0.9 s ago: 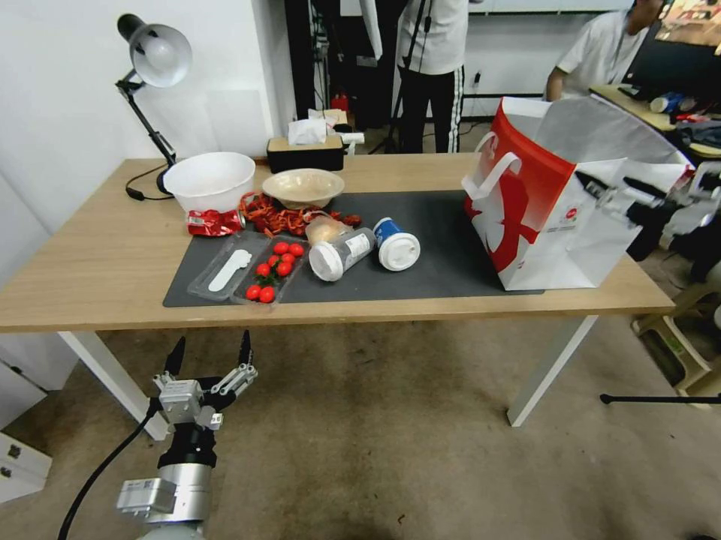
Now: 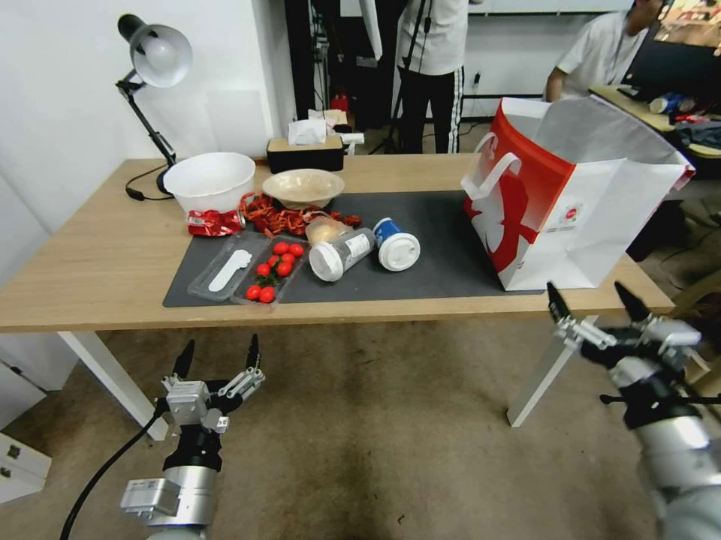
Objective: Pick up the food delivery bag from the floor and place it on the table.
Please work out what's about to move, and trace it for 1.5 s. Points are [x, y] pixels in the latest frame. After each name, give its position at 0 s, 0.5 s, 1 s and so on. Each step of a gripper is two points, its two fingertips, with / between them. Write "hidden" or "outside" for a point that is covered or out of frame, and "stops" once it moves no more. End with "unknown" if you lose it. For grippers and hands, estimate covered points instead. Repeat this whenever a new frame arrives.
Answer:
robot's right gripper: [619, 275]/[554, 276] [584, 333]/[516, 331] [576, 332]/[507, 332] [575, 322]/[504, 326]

